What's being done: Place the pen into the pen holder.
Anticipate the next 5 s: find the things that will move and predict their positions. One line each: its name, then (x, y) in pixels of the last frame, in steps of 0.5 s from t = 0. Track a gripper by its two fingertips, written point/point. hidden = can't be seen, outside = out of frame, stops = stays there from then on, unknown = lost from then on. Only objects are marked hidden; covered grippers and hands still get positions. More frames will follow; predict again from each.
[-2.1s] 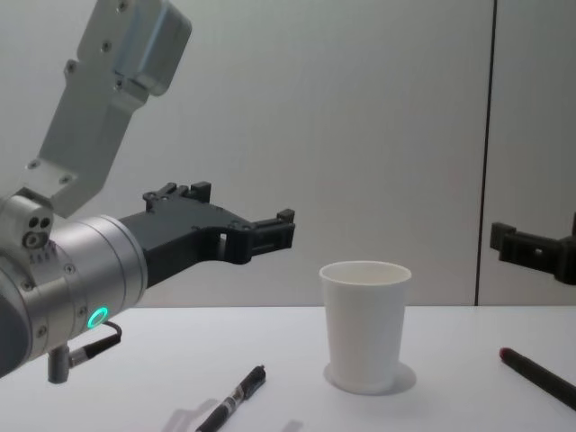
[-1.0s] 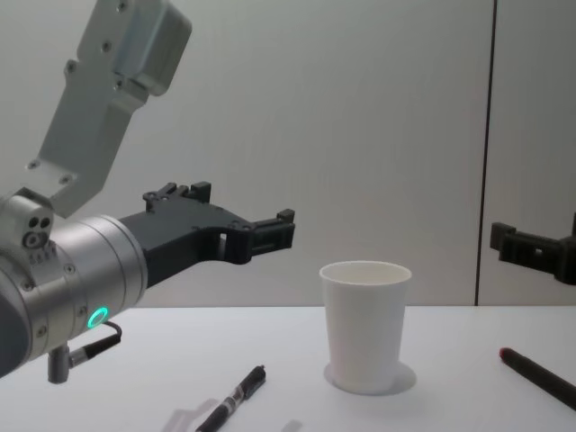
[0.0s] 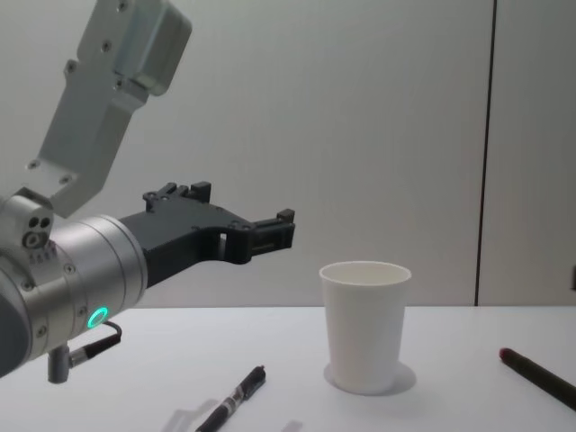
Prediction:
right gripper: (574, 278)/(574, 270) outside outside (574, 295)/(574, 293) (558, 322)/(574, 320) (541, 349)/(574, 347) (523, 376)/(574, 374) (516, 384)/(574, 379) (520, 385)/(574, 379) (534, 383)/(569, 378) (538, 380)/(558, 377)

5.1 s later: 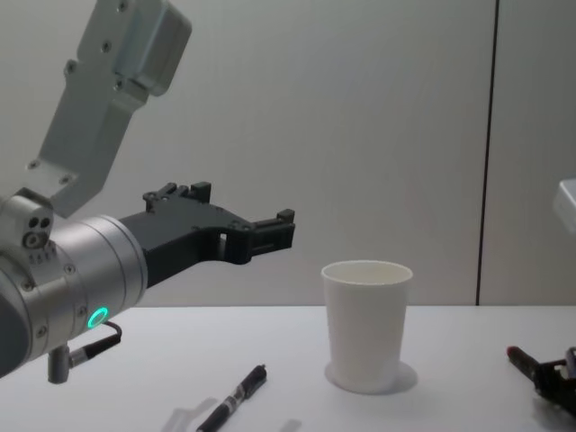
black marker with red ends: (553, 386) (535, 340) (499, 266) (454, 189) (399, 140) (362, 139) (353, 163) (352, 187) (353, 207) (356, 222) (346, 288)
right gripper: (539, 380)/(555, 376) (519, 333)/(536, 329) (484, 260)/(501, 255) (442, 185)/(460, 179) (389, 138)/(408, 131) (353, 138)/(371, 130) (344, 162)/(362, 154) (342, 185)/(360, 178) (343, 205)/(361, 197) (344, 214)/(363, 206) (338, 219)/(370, 209)

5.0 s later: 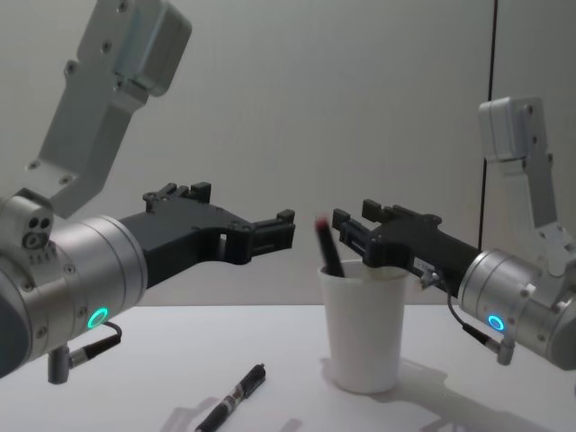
black marker with red ends: (346, 287) (345, 295) (345, 301) stops
left gripper: (203, 193)/(287, 221) (203, 193)/(287, 221) (203, 193)/(287, 221) (203, 193)/(287, 221) (203, 193)/(287, 221) (203, 193)/(287, 221) (203, 193)/(287, 221) (203, 193)/(287, 221) (203, 193)/(287, 221) (198, 223)/(280, 251) (192, 261)/(271, 289)
right gripper: (338, 220)/(369, 210) (337, 213)/(383, 200) (344, 200)/(404, 186) (389, 188)/(454, 182) (436, 190)/(506, 189) (455, 199)/(528, 197) (473, 214)/(549, 208) (491, 229)/(571, 219) (497, 235)/(574, 224) stops

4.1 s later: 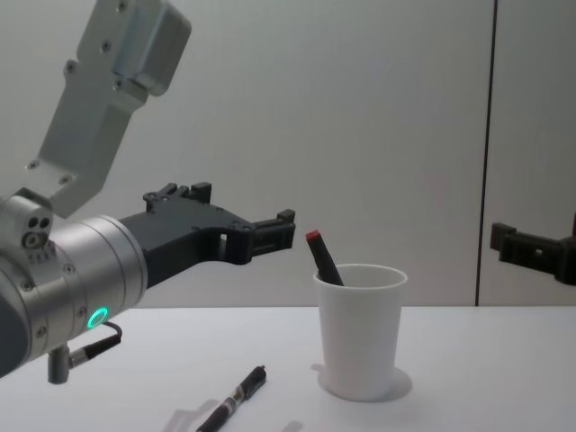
left gripper: (203, 193)/(287, 221) (197, 230)/(278, 259) (191, 268)/(269, 296) (184, 306)/(260, 334) (191, 343)/(265, 374) (192, 372)/(266, 405) (188, 394)/(263, 426) (183, 405)/(258, 430) (182, 407)/(257, 430) (187, 409)/(253, 430) (206, 416)/(237, 429)

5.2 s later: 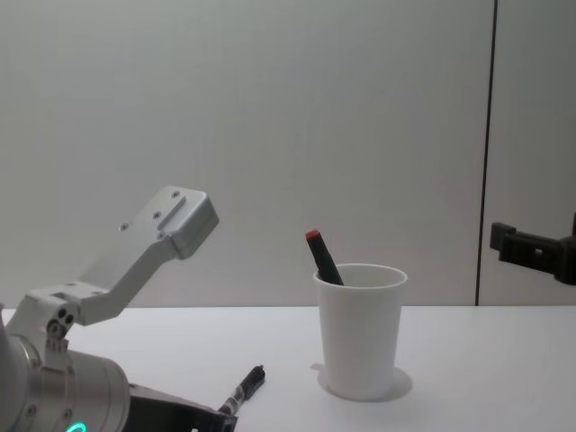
black and clear pen: (230, 406) (220, 378) (210, 351) (200, 310) (188, 218) (194, 131) (268, 68) (377, 63) (472, 107) (500, 105) (515, 94)
left gripper: (216, 419)/(229, 427) (202, 393)/(215, 399) (188, 366)/(200, 372) (174, 327)/(186, 333) (163, 240)/(176, 245) (168, 159)/(181, 164) (235, 102)/(248, 109) (333, 100)/(347, 108) (415, 143)/(429, 153) (443, 142)/(457, 152) (455, 135)/(470, 145)

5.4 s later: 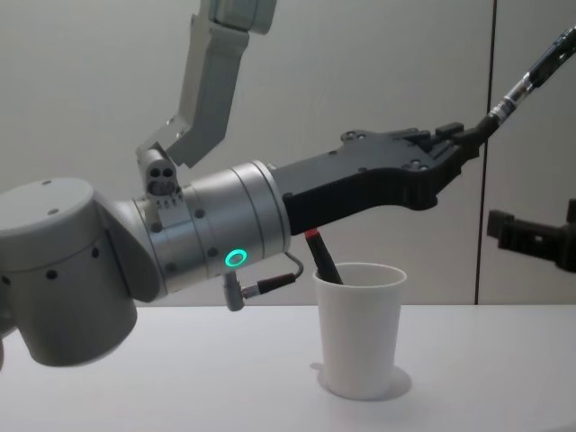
left gripper: (459, 133)/(474, 143) (462, 132)/(476, 142) (462, 132)/(476, 142) (462, 132)/(476, 142) (462, 132)/(476, 142) (462, 132)/(476, 142) (462, 132)/(476, 142) (462, 132)/(476, 142) (462, 133)/(476, 143) (459, 132)/(480, 144) (445, 128)/(499, 147)
right gripper: (494, 224)/(573, 212) (507, 175)/(574, 178) (541, 114)/(574, 148) (518, 100)/(557, 146) (495, 85)/(538, 145) (469, 74)/(514, 139) (462, 71)/(504, 132) (464, 77)/(492, 123) (470, 87)/(486, 114) (474, 92)/(483, 108) (475, 93)/(484, 109)

